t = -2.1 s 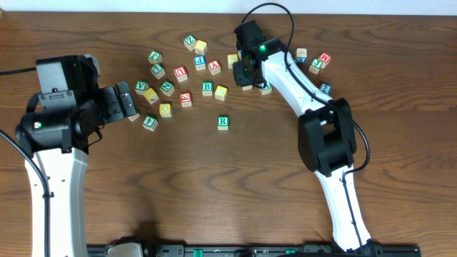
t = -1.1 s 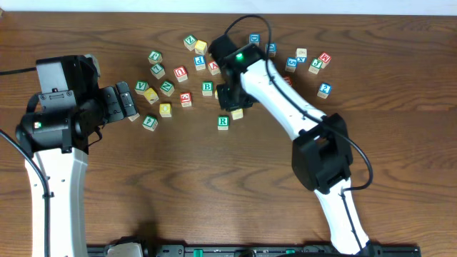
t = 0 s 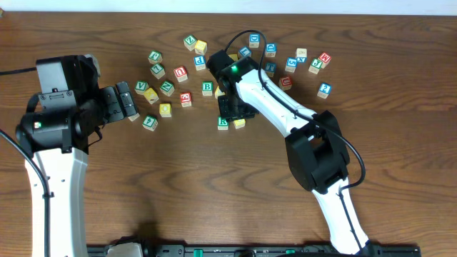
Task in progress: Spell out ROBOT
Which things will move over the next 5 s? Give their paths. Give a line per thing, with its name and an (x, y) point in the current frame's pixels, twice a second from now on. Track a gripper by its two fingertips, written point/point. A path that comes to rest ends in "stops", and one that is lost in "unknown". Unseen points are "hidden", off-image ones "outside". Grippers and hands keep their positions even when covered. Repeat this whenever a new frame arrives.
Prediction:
robot's right gripper: (233, 118)/(242, 116) (227, 108)/(239, 106) (231, 86)/(244, 83) (267, 56)/(283, 56) (302, 48)/(318, 50) (296, 48)/(312, 50) (259, 54)/(275, 53) (235, 58)/(251, 56) (220, 60)/(237, 57) (206, 70)/(220, 67) (199, 87)/(213, 84)

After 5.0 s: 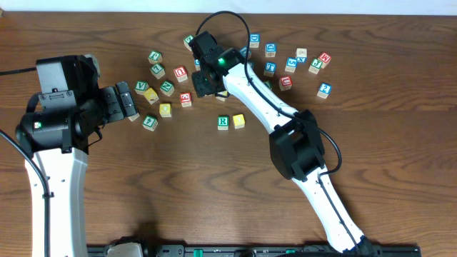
green B block: hidden hidden hidden hidden (251, 105) (252, 117) stops
robot's right gripper: (199, 87)/(213, 84) (200, 86)/(209, 84) (203, 87)/(209, 85) (226, 71)/(232, 70) (248, 102)/(255, 100) (248, 113)/(255, 112) (248, 118)/(257, 117) (248, 103)/(260, 101) (247, 67)/(262, 66) (253, 49)/(268, 50) (260, 56)/(275, 58)

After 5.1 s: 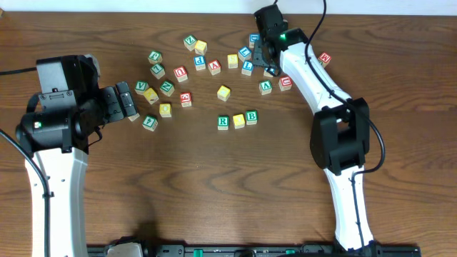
blue T block: (269, 69) (269, 69) (269, 69) (269, 69) (272, 64) (275, 66) (276, 76) (281, 93) (286, 111) stops
robot's right gripper: (261, 57)/(275, 59) (263, 62)/(275, 64) (264, 62)/(274, 64) (267, 65)/(275, 66) (269, 62)/(275, 63) (273, 63)/(280, 64) (273, 67)/(281, 66) (278, 97)/(285, 97) (281, 102)/(290, 101) (278, 91)/(290, 90) (285, 66)/(301, 67)

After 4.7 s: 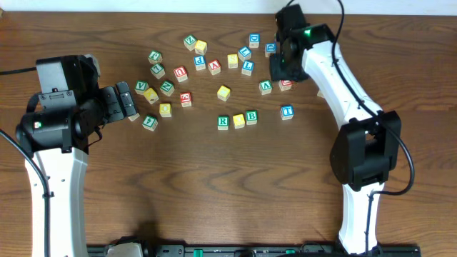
yellow O block: (166, 110) (166, 110) (166, 110) (166, 110) (166, 110) (166, 110) hidden hidden hidden (265, 96) (268, 109)
robot's right gripper: (276, 73)/(291, 72) (289, 63)/(306, 65) (259, 66)/(275, 66) (185, 67)/(201, 64) (156, 100)/(172, 96) (157, 100)/(170, 97) (163, 111)/(172, 108) (164, 107)/(170, 105) (199, 92)/(205, 91) (255, 91)/(262, 91) (268, 110)/(274, 109)

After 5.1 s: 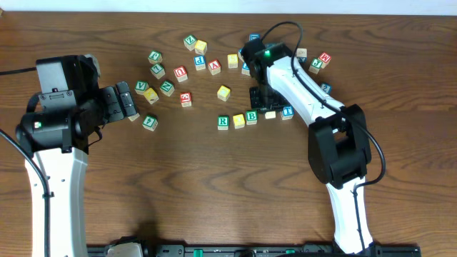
yellow O block: (239, 121) (239, 121) (239, 121) (239, 121) (239, 121) (239, 121) (239, 121) (239, 121) (238, 121) (236, 122) (229, 124)
green B block: (251, 117) (251, 117) (251, 117) (251, 117) (251, 117) (251, 117) (251, 117) (251, 117) (251, 117) (247, 119) (239, 121)
blue T block: (287, 112) (287, 112) (287, 112) (287, 112) (287, 112) (287, 112) (287, 112) (285, 113) (278, 114) (268, 117) (261, 121)
yellow O block: (269, 112) (269, 113) (268, 114) (268, 114) (268, 114) (268, 114) (268, 114) (268, 114) (266, 115) (257, 118) (250, 121)
robot's left gripper: (89, 105)/(129, 96) (89, 105)/(129, 96) (89, 105)/(129, 96) (89, 105)/(129, 96) (86, 96)/(127, 87) (136, 98)/(137, 98) (178, 111)/(179, 110) (190, 120)/(191, 119) (199, 123)/(200, 122) (202, 121)/(203, 121) (202, 120)/(203, 119)
robot's right gripper: (267, 111)/(273, 111) (264, 113)/(272, 112) (264, 120)/(276, 119) (285, 92)/(301, 93) (307, 100)/(320, 100) (300, 108)/(311, 108) (298, 112)/(308, 113) (294, 109)/(304, 109) (284, 110)/(294, 109) (273, 113)/(283, 111) (267, 117)/(277, 115)

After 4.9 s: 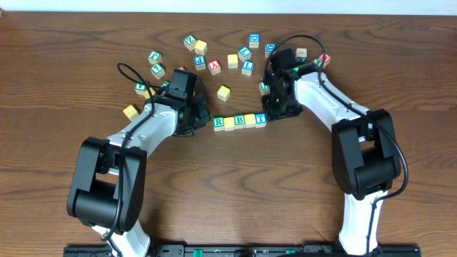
robot's left gripper: (202, 120)/(203, 119) (204, 120)/(205, 120) (209, 123)/(210, 123) (189, 91)/(191, 91) (88, 91)/(128, 77) (85, 95)/(126, 80) stops
robot's right gripper: (267, 116)/(277, 114) (267, 117)/(278, 116) (268, 116)/(281, 115) (273, 86)/(291, 85) (293, 61)/(332, 59) (309, 63)/(351, 60) (313, 64)/(356, 60) (345, 103)/(390, 99) (333, 142)/(373, 141) (330, 146)/(368, 145) (330, 146)/(368, 145)

